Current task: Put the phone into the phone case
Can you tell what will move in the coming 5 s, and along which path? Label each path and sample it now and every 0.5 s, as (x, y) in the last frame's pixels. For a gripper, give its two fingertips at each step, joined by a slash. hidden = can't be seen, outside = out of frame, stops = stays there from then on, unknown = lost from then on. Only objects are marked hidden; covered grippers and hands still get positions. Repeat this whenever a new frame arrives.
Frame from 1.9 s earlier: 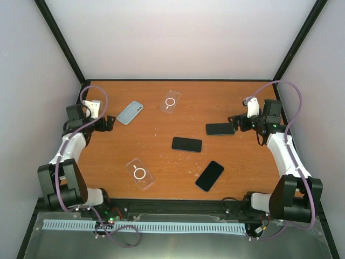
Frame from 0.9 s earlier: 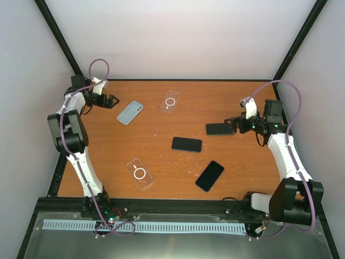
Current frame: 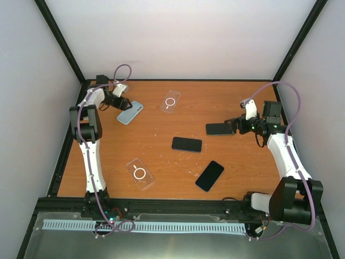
light blue phone case: (130, 112) (130, 112) (129, 119) (145, 124) (155, 131) (160, 137) (162, 139) stops
robot's left gripper: (122, 104)/(131, 107) (127, 106)/(130, 107) (125, 115)/(125, 115) (139, 121)/(139, 121) (147, 127)/(148, 127) (152, 135)/(153, 135) (150, 139)/(164, 136) (157, 127)/(171, 133) (168, 127)/(173, 141) (181, 134)/(180, 149) (186, 136)/(184, 152)

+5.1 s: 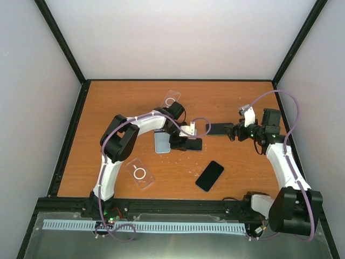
black phone: (187, 144) (188, 144) (190, 140) (194, 123) (190, 104) (189, 103) (188, 103) (186, 113) (183, 118) (179, 123) (172, 124)
robot's left gripper: (187, 136)/(185, 151) (189, 138)/(187, 150) (189, 136)/(190, 148) (189, 117)/(195, 130) (184, 100)/(193, 111) (182, 99)/(192, 109) (181, 100)/(191, 109) (175, 104)/(185, 120) (171, 118)/(174, 127) (173, 124)/(174, 127) (164, 122)/(164, 122)
robot's right gripper: (224, 128)/(240, 121) (224, 127)/(240, 121) (226, 123)/(243, 119) (223, 111)/(236, 113) (201, 104)/(211, 105) (192, 102)/(196, 103) (191, 100)/(192, 100) (189, 108)/(189, 107) (187, 114)/(187, 113) (181, 121)/(181, 120) (178, 117)/(178, 112)

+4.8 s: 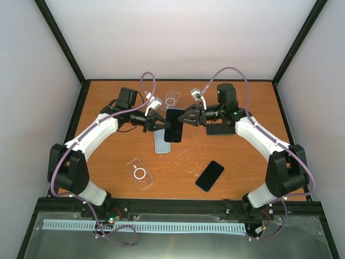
black phone: (174, 125) (170, 123) (166, 120) (164, 124) (164, 132) (163, 135) (162, 137) (162, 138) (162, 138) (164, 139) (165, 139)
robot's left gripper: (170, 125)/(170, 125) (161, 120)/(161, 120) (159, 120)/(159, 121) (145, 112)/(152, 120) (137, 114)/(147, 124) (134, 118)/(146, 127) (137, 126)/(146, 137) (138, 130)/(145, 141) (141, 133)/(147, 144) (141, 133)/(147, 144) (144, 133)/(149, 145)
robot's right gripper: (179, 119)/(179, 116) (172, 119)/(174, 116) (167, 121)/(167, 120) (166, 123)/(166, 123) (166, 131)/(167, 132) (166, 136)/(166, 136) (164, 137)/(164, 137) (164, 139)/(165, 139) (164, 139)/(166, 140) (163, 137)/(168, 139) (165, 133)/(171, 133)

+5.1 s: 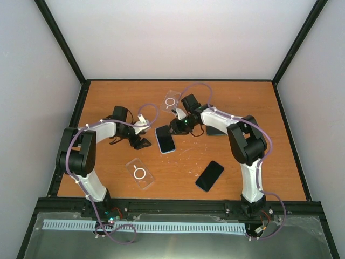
light blue phone case: (165, 140) (165, 140) (165, 140) (165, 140) (164, 140) (164, 140) (161, 146) (160, 147) stops
black phone: (165, 139) (165, 139) (165, 139) (165, 139) (164, 139) (164, 139) (161, 145) (160, 146) stops
robot's left gripper: (145, 133)/(151, 145) (148, 137)/(152, 145) (155, 141)/(157, 148) (155, 141)/(158, 148) (144, 133)/(148, 140) (145, 135)/(149, 143) (147, 136)/(152, 144) (142, 132)/(148, 140) (135, 124)/(144, 132) (132, 121)/(145, 131) (123, 116)/(137, 123)
robot's right gripper: (167, 134)/(172, 134) (172, 141)/(174, 141) (172, 143)/(173, 143) (172, 142)/(172, 142) (170, 138)/(171, 138) (171, 140)/(171, 140) (170, 149)/(171, 149) (169, 148)/(169, 148) (164, 150)/(170, 146) (161, 160)/(173, 148) (159, 158)/(169, 145)

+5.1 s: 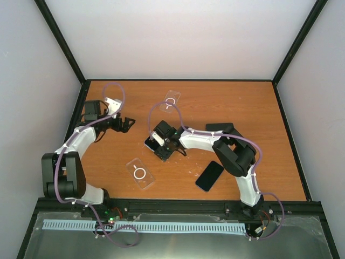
light blue phone case: (158, 148) (157, 148) (156, 139) (152, 135) (151, 135) (151, 134) (158, 137) (163, 139) stops
black phone: (158, 147) (157, 147) (156, 138) (152, 135) (151, 135) (151, 134) (158, 137) (163, 140) stops
robot's left gripper: (121, 115)/(135, 121) (127, 122)/(138, 125) (136, 129)/(142, 129) (141, 131)/(143, 130) (143, 130)/(143, 130) (141, 129)/(142, 130) (150, 132)/(150, 133) (154, 133)/(154, 134) (154, 126)/(154, 131) (159, 126)/(159, 132) (159, 130)/(159, 132)
robot's right gripper: (159, 157)/(168, 145) (160, 156)/(168, 144) (159, 148)/(166, 135) (155, 144)/(162, 130) (155, 145)/(161, 131) (152, 142)/(160, 124) (161, 138)/(165, 125) (160, 133)/(160, 131) (162, 133)/(162, 132) (162, 134)/(162, 133) (161, 137)/(163, 131)

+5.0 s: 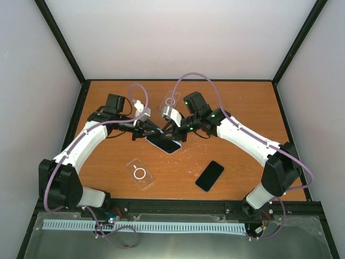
light blue phone case: (163, 140) (162, 142) (163, 143) (173, 123) (179, 113) (183, 111) (187, 110) (190, 110) stops
black phone: (163, 141) (162, 143) (163, 144) (173, 123) (179, 113) (183, 111) (186, 110) (190, 110) stops
robot's left gripper: (159, 129)/(159, 132) (159, 131)/(159, 133) (159, 130)/(160, 134) (144, 109)/(151, 122) (142, 107)/(151, 120) (142, 108)/(151, 121) (142, 109)/(151, 121) (141, 109)/(151, 121) (141, 103)/(152, 112) (144, 92)/(156, 97) (152, 99)/(165, 105)
robot's right gripper: (161, 137)/(163, 131) (171, 148)/(172, 143) (172, 149)/(172, 147) (178, 133)/(179, 132) (184, 121)/(185, 121) (188, 116)/(189, 117) (189, 115)/(191, 116) (190, 113)/(195, 115) (192, 113)/(202, 115) (195, 112)/(206, 112) (197, 113)/(207, 114)

